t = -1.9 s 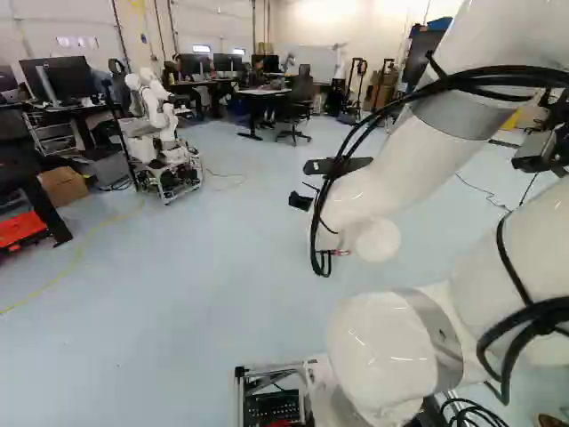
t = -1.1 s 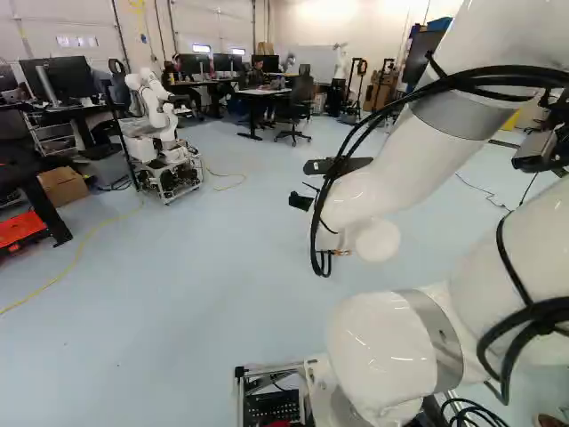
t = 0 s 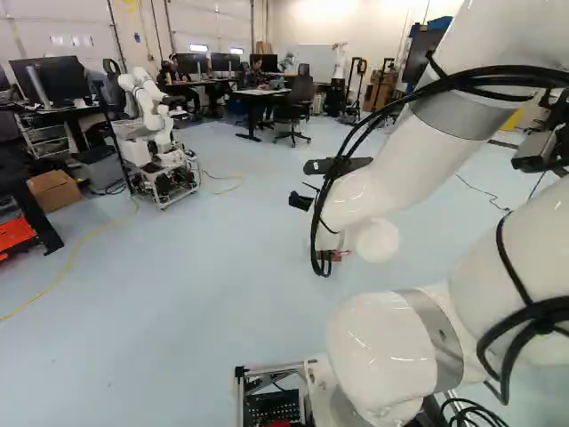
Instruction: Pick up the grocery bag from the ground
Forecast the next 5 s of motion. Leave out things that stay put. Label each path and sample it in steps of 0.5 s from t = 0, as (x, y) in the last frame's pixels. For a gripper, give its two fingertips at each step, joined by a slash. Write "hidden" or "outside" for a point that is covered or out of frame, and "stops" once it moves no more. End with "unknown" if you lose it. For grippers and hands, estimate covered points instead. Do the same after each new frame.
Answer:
brown paper grocery bag: (330, 234) (316, 242) (290, 261) (296, 286) (298, 298) stops
robot's right gripper: (292, 192)/(331, 190) (292, 192)/(331, 190) (292, 192)/(331, 190) (292, 192)/(331, 190) (291, 189)/(329, 187) (290, 195)/(326, 194) (291, 209)/(325, 208) (290, 229)/(321, 229) (286, 243)/(316, 242) (281, 247)/(308, 245) (277, 255)/(303, 253)

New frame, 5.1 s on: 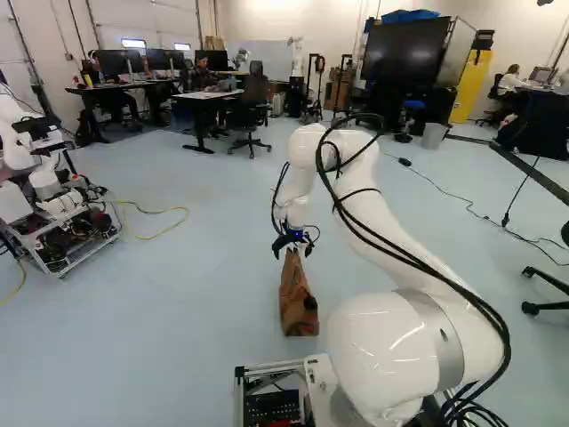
brown paper grocery bag: (298, 298) (298, 299) (298, 300) (297, 301) (295, 301) (293, 299) (293, 296) (291, 285) (287, 270) (285, 257) (284, 237)
robot's right gripper: (276, 257)/(303, 255) (275, 267)/(300, 265) (275, 276)/(299, 273) (277, 277)/(296, 276) (286, 278)/(287, 278) (287, 274)/(288, 274) (287, 270)/(289, 270) (286, 260)/(287, 260) (283, 246)/(285, 245) (281, 230)/(282, 230) (280, 213)/(282, 213)

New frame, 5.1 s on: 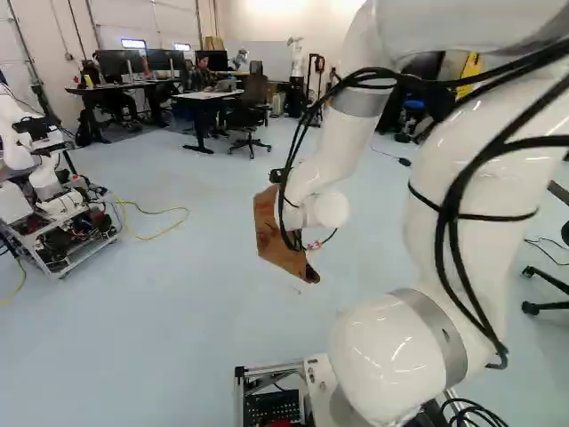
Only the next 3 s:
brown paper grocery bag: (284, 233) (284, 229) (288, 226) (298, 222) (304, 217) stops
robot's right gripper: (280, 209)/(282, 209) (282, 205)/(283, 205) (287, 201)/(289, 201) (300, 194)/(302, 194) (308, 190)/(310, 190) stops

